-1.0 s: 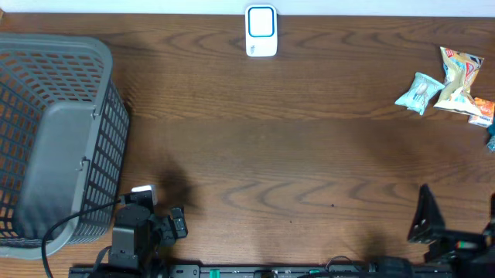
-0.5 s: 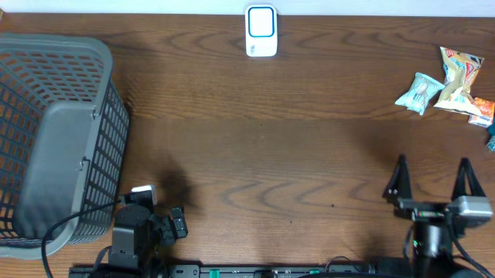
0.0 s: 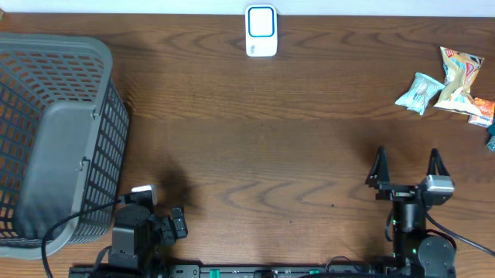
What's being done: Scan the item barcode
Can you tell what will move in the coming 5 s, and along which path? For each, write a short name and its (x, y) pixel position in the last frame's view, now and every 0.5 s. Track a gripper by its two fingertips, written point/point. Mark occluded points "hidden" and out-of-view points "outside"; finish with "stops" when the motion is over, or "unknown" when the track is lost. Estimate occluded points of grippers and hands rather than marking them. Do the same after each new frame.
left gripper: (176, 208)/(136, 208) (176, 208)/(136, 208) (176, 208)/(136, 208) (176, 208)/(136, 208) (171, 165)/(121, 166) (171, 157)/(120, 158) stops
right gripper: (381, 146)/(435, 148) (373, 150)/(424, 152) (365, 154)/(413, 157) stops

